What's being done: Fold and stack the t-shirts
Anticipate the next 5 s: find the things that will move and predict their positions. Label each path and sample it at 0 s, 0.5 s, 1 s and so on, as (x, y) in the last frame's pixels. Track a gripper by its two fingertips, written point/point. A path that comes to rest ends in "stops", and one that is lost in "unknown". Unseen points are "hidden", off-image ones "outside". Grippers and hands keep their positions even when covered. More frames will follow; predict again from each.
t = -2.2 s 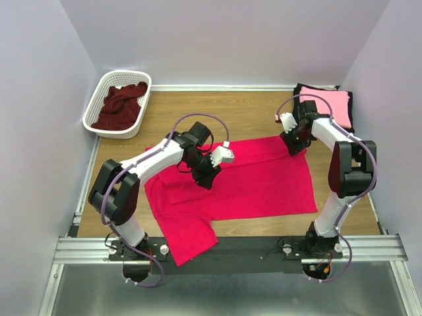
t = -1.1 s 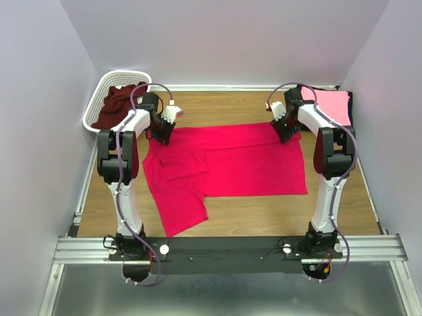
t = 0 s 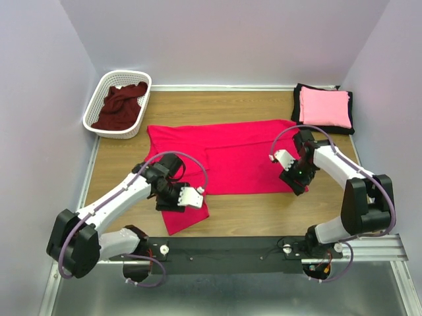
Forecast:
robot's left gripper: (174, 197)/(171, 210) (188, 215)/(179, 229) (186, 218)/(180, 229) (186, 218)/(183, 226) (187, 218)/(187, 218) (196, 210)/(194, 221) (194, 216)/(193, 225) (192, 216)/(192, 216) (191, 203)/(191, 203) (188, 202)/(188, 202) (185, 193)/(185, 193)
robot's right gripper: (297, 194)/(303, 185) (297, 193)/(303, 184) (298, 194)/(304, 185) (298, 194)/(303, 184) (298, 193)/(303, 183) (298, 191)/(303, 181) (298, 191)/(303, 181) (299, 192)/(304, 182) (299, 193)/(302, 186) (303, 189)/(304, 189) (307, 186)/(307, 186)

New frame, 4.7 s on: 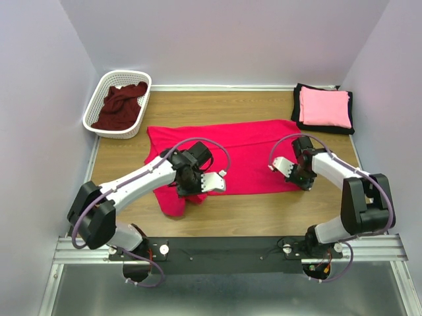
bright red t-shirt: (221, 162) (224, 161) (226, 151) (226, 147) stops
robot's left gripper: (187, 196)/(187, 196) (181, 188)/(181, 188) (173, 151)/(173, 151) (174, 132)/(174, 132) (172, 132)/(172, 132) (169, 105)/(169, 116) (154, 147)/(160, 154) (172, 149)/(178, 155) (176, 150)/(176, 150) (173, 148)/(176, 152) (174, 154)/(175, 156)
robot's right gripper: (304, 189)/(304, 189) (308, 184)/(308, 184) (306, 164)/(306, 164) (301, 145)/(301, 145) (297, 139)/(297, 139) (295, 141)/(299, 133) (289, 150)/(295, 146) (279, 147)/(284, 144) (279, 150)/(284, 147) (279, 153)/(284, 150) (279, 154)/(284, 151)

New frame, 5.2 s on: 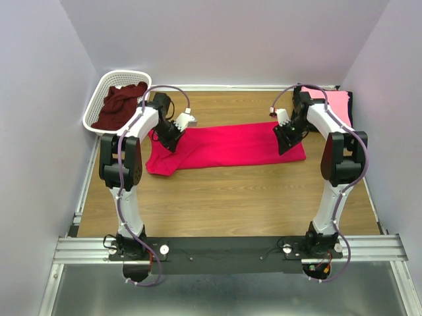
robot's left gripper: (175, 151)/(175, 151) (172, 122)/(172, 122) (172, 113)/(172, 113) (166, 118)/(166, 118) (168, 123)/(168, 123) (172, 129)/(172, 129) (169, 128)/(169, 128) (166, 128)/(166, 128) (166, 126)/(166, 126) (166, 127)/(166, 127) (161, 124)/(161, 124)
robot's right gripper: (279, 154)/(284, 152) (279, 154)/(284, 152) (279, 154)/(284, 151) (272, 143)/(276, 141) (221, 128)/(224, 127) (193, 122)/(197, 122) (183, 124)/(187, 124) (182, 127)/(185, 128) (183, 128)/(185, 128) (184, 129)/(184, 129) (193, 121)/(193, 121)

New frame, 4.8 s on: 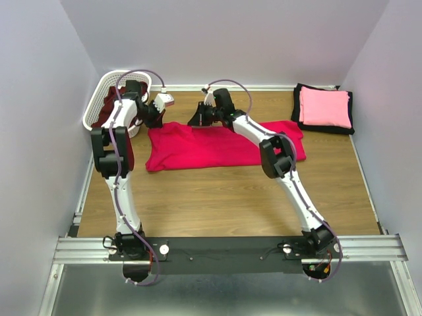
robot's left gripper: (162, 126)/(162, 126) (161, 124)/(161, 124) (161, 131)/(161, 131) (163, 144)/(163, 144) (161, 137)/(163, 142) (181, 118)/(184, 122) (195, 139)/(196, 141) (185, 128)/(186, 130) (179, 152)/(180, 154) (171, 137)/(173, 140) (165, 130)/(167, 132)
robot's right gripper: (188, 125)/(188, 125) (193, 121)/(193, 121) (194, 122)/(194, 122) (195, 132)/(195, 132) (201, 124)/(206, 123) (217, 123)/(220, 123) (225, 121)/(228, 121) (224, 115)/(227, 115) (214, 113)/(216, 113) (191, 132)/(193, 131) (200, 153)/(201, 153)

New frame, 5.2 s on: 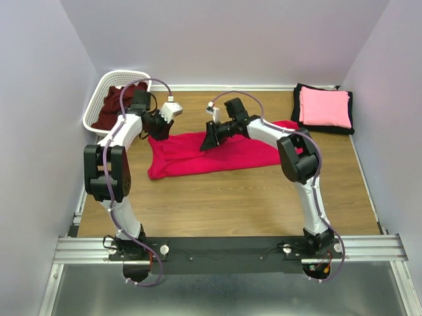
bright red t-shirt: (226, 151) (227, 150) (231, 147) (226, 165) (228, 166) (227, 167) (221, 163) (217, 158) (215, 153) (218, 146) (217, 145)
robot's left gripper: (166, 135)/(168, 137) (173, 158)/(174, 159) (171, 144)/(172, 145) (174, 98)/(179, 102) (182, 121)/(184, 122) (198, 126)/(199, 126) (199, 99)/(206, 104) (201, 135)/(204, 136) (198, 130)/(200, 131) (193, 118)/(203, 123) (171, 65)/(187, 86)
robot's right gripper: (200, 151)/(202, 150) (242, 130)/(249, 127) (264, 152)/(270, 147) (247, 184)/(251, 178) (254, 178)/(258, 174) (246, 191)/(249, 189) (230, 142)/(234, 140) (222, 135)/(223, 135) (222, 129)/(223, 129) (219, 119)/(228, 118) (235, 85)/(250, 69)

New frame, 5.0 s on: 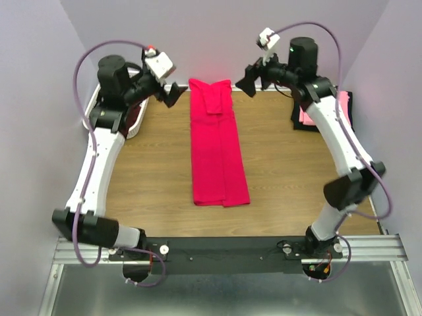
bright red t-shirt: (217, 145) (217, 145) (217, 145) (217, 145) (216, 145) (216, 146) (215, 142) (214, 133) (213, 128) stops
robot's left gripper: (171, 65)/(187, 86) (188, 166)/(186, 188) (202, 194)/(196, 206) (202, 196)/(196, 208) (202, 200)/(202, 201) (206, 201)/(206, 201) (200, 182)/(200, 182) (196, 153)/(196, 153) (194, 131)/(194, 131) (195, 129)/(195, 129) (187, 110)/(191, 118)
robot's right gripper: (235, 85)/(250, 69) (244, 188)/(244, 168) (243, 209)/(239, 194) (242, 207)/(239, 197) (236, 197)/(236, 197) (237, 203)/(237, 203) (235, 185)/(235, 185) (232, 155)/(232, 155) (230, 134)/(230, 134) (229, 132)/(229, 132) (232, 118)/(235, 111)

